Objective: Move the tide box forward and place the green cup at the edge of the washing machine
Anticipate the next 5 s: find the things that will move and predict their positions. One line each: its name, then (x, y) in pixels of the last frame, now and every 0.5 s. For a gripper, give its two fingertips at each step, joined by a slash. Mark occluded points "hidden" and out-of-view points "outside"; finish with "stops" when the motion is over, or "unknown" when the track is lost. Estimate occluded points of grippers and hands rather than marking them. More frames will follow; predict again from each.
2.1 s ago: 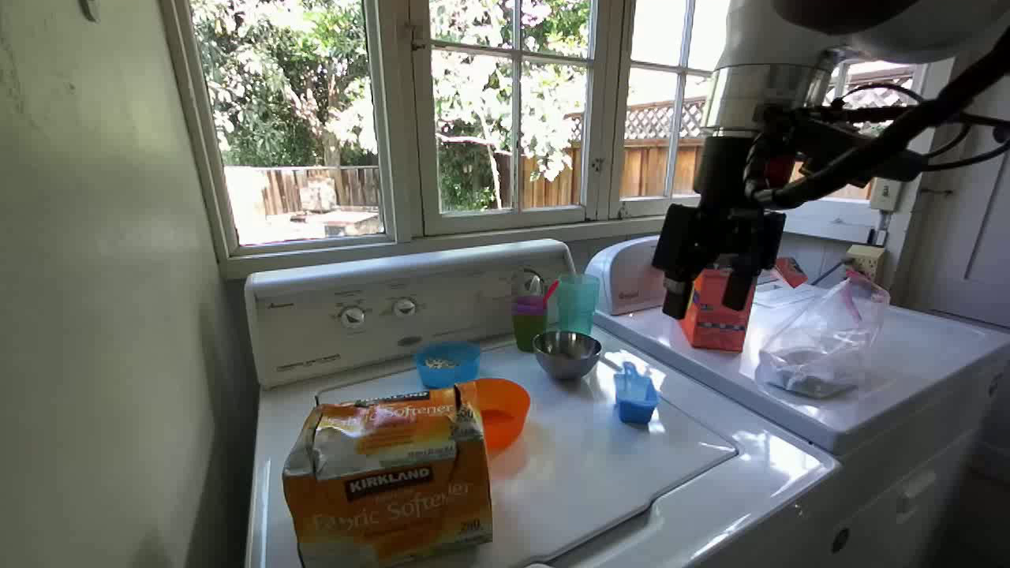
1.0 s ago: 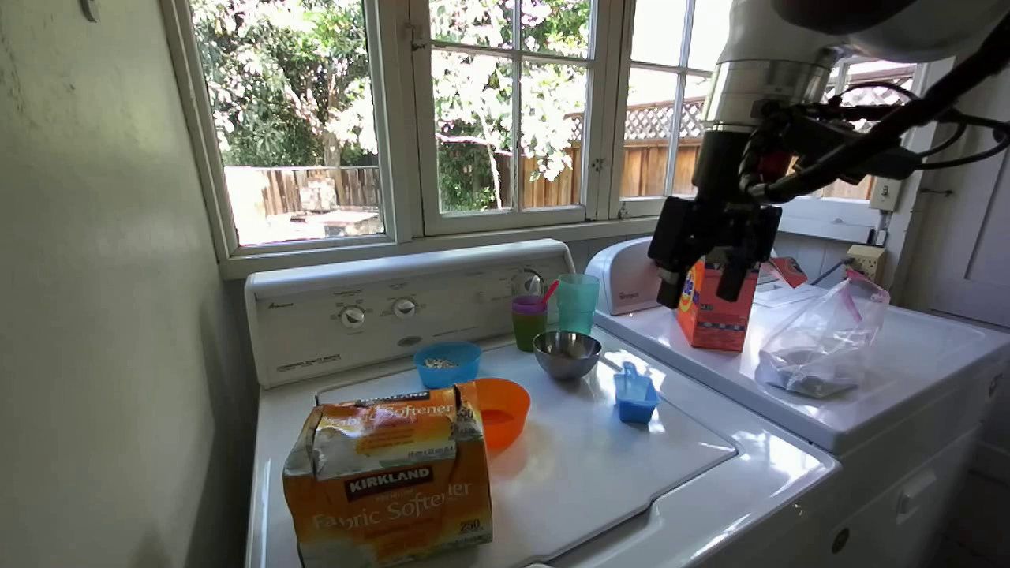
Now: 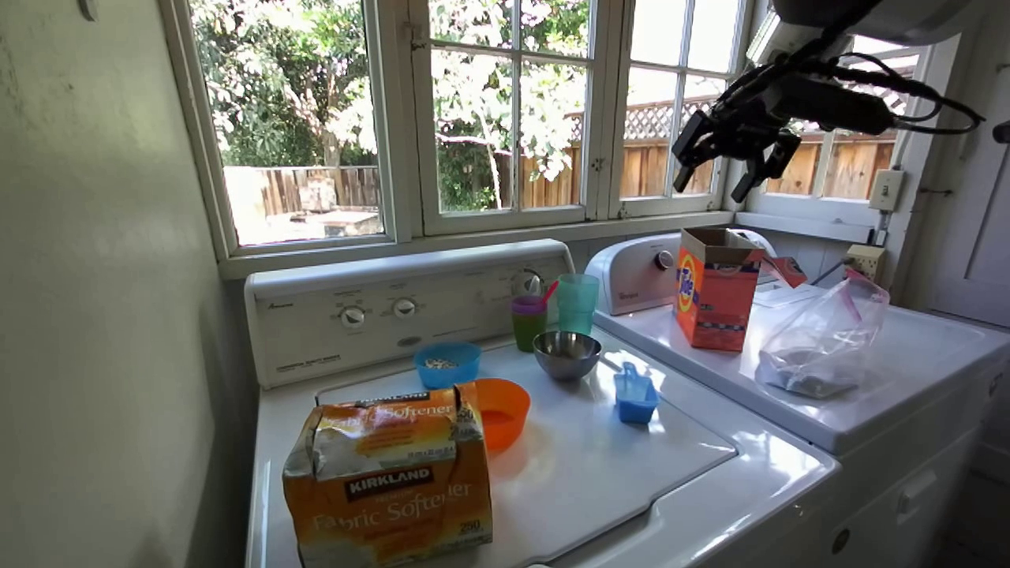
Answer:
gripper: (733, 201)/(679, 193) (739, 186)/(685, 174) (786, 166)/(732, 155) (804, 165)/(750, 160) (811, 170)/(756, 168) (819, 210)/(766, 211) (805, 217)/(754, 217) (793, 232)/(744, 232) (776, 250)/(731, 251) (760, 257)/(739, 258) (750, 257)/(748, 257)

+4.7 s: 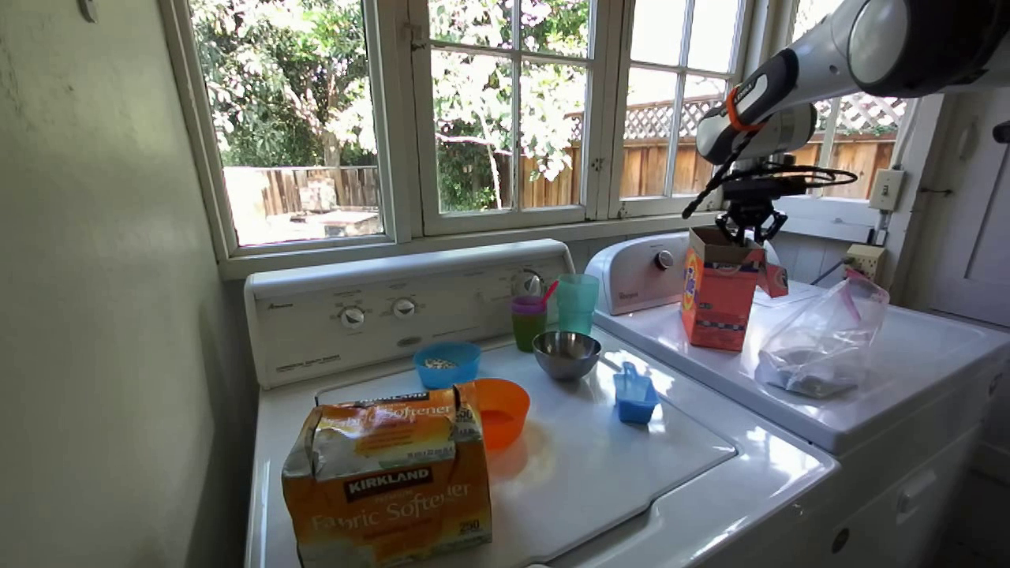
orange Tide box: (724, 287) (703, 274) (685, 257) (699, 246) (701, 249) (711, 266) (696, 263) (690, 268) (692, 275) stops
gripper: (755, 257)/(743, 258) (744, 254)/(743, 254) (722, 238)/(721, 238) (733, 227)/(731, 227) (732, 231)/(731, 230) (742, 247)/(740, 247) (726, 244)/(725, 244) (717, 247)/(716, 247) (719, 253)/(716, 252) (720, 239)/(697, 234) (721, 195)/(689, 181)

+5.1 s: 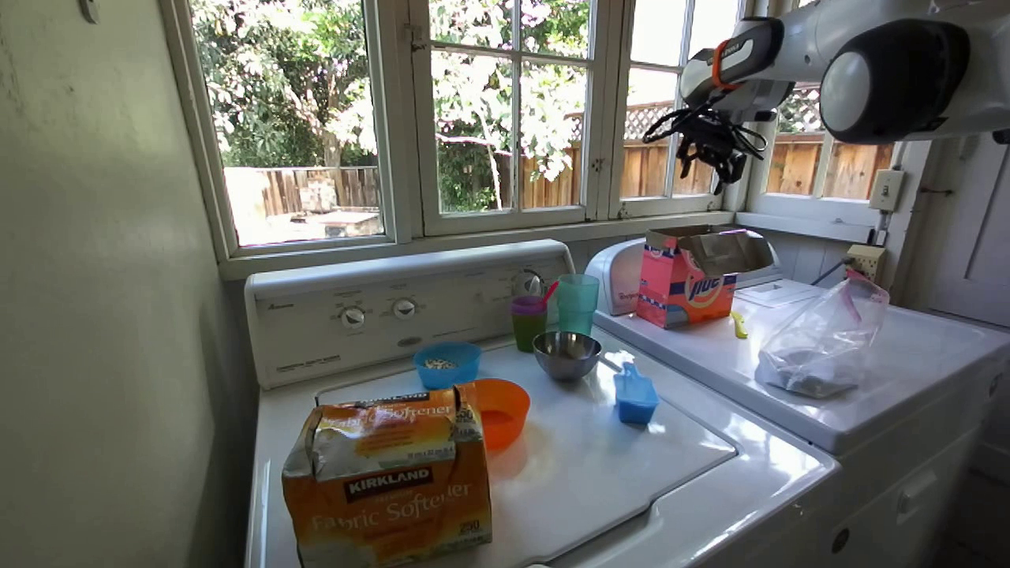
gripper: (717, 193)/(685, 179) (707, 201)/(674, 185) (708, 201)/(673, 187) (667, 236)/(630, 224) (663, 245)/(623, 239) (676, 224)/(639, 228) (667, 245)/(633, 247) (665, 250)/(631, 251) (653, 261)/(621, 264) (637, 268)/(606, 274) (623, 274)/(596, 280)

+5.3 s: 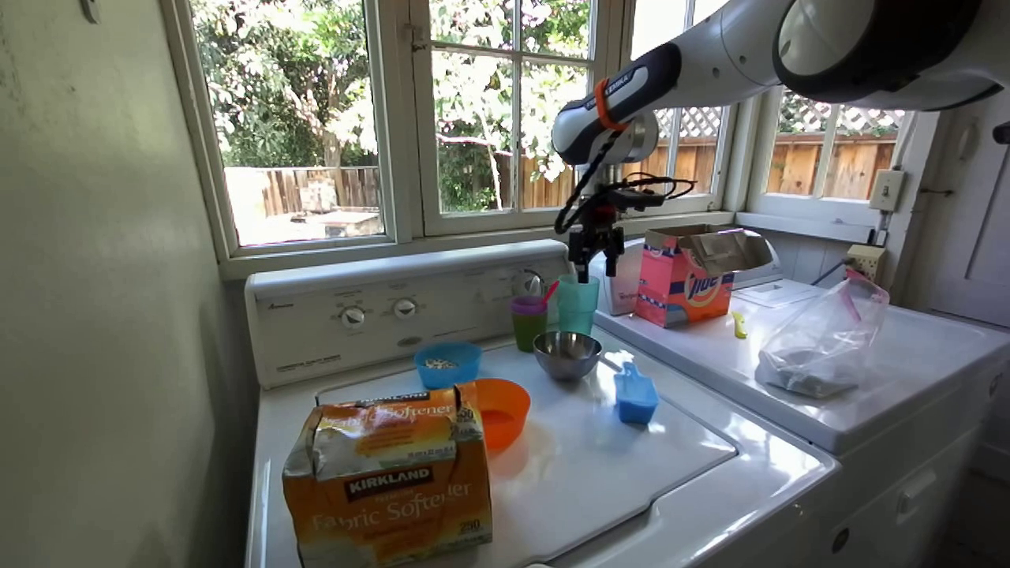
translucent green cup: (576, 306) (576, 306) (576, 306) (576, 306) (576, 306) (576, 306) (577, 307) (574, 306) (563, 292) (550, 263) (524, 246)
gripper: (610, 277)/(586, 284) (600, 276)/(575, 284) (598, 279)/(572, 285) (596, 268)/(569, 271) (604, 269)/(574, 273) (617, 281)/(587, 285) (609, 294)/(598, 296) (597, 293)/(595, 294) (587, 279)/(585, 279) (578, 245)/(576, 246) (544, 219)/(541, 220)

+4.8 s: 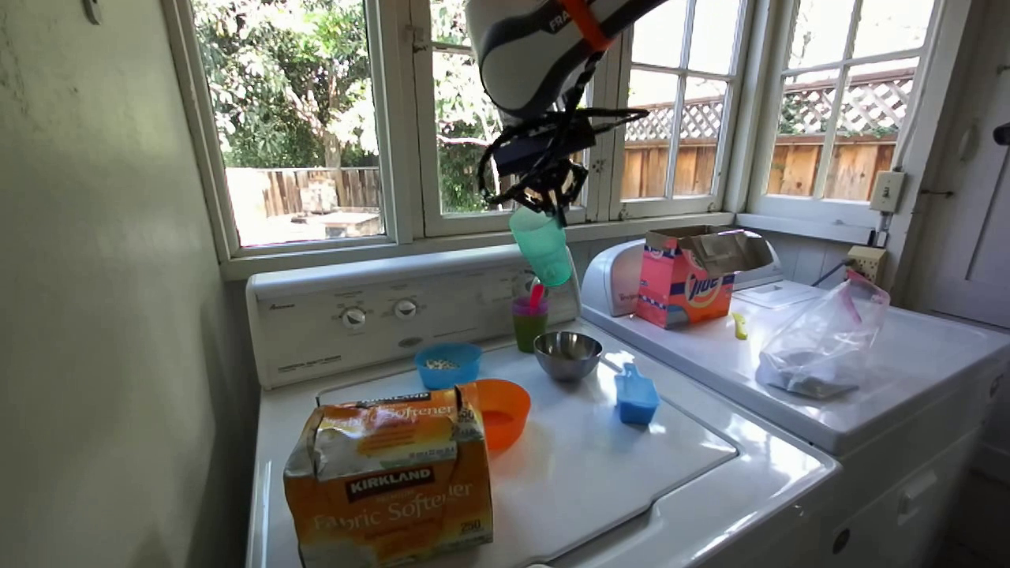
translucent green cup: (543, 246) (496, 246) (490, 259) (475, 280) (459, 303) (443, 324) (423, 333) (403, 342) (388, 344) (386, 326) (386, 324)
blue plastic bowl: (447, 366) (447, 366) (447, 366) (447, 366) (447, 366) (444, 366) (433, 363) (422, 361) (418, 359) (437, 358) (448, 357)
gripper: (563, 223)/(560, 223) (518, 221)/(515, 222) (516, 233)/(513, 234) (490, 286)/(488, 287) (463, 292)/(461, 294) (462, 293)/(461, 294) (433, 300)/(431, 301) (414, 313)/(413, 314) (404, 312)/(403, 313) (405, 292)/(403, 292) (406, 295)/(404, 296)

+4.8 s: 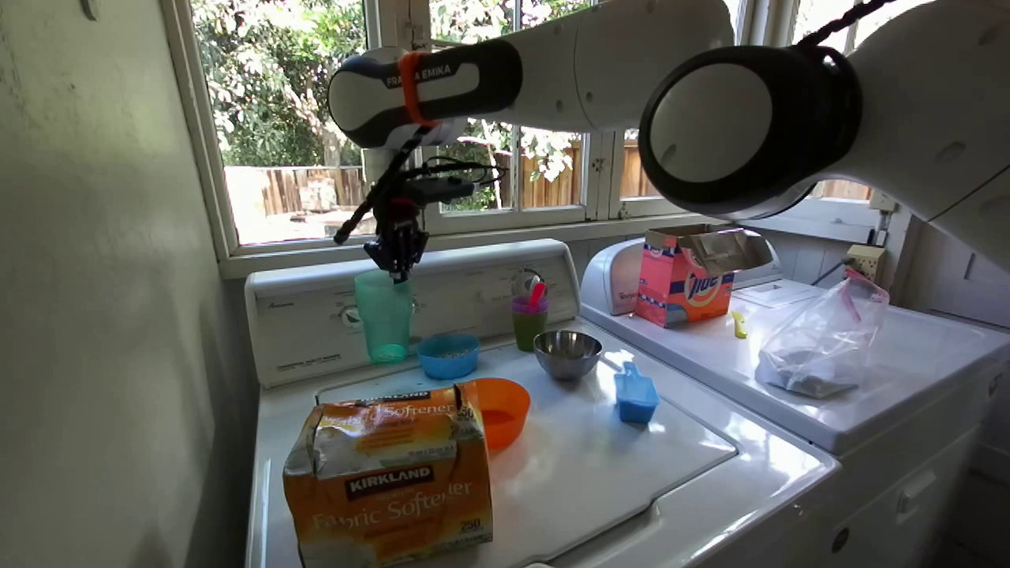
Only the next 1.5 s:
translucent green cup: (385, 316) (389, 336) (391, 351) (391, 350)
gripper: (406, 290)/(404, 291) (409, 313)/(407, 314) (413, 322)/(399, 330) (402, 288)/(368, 305)

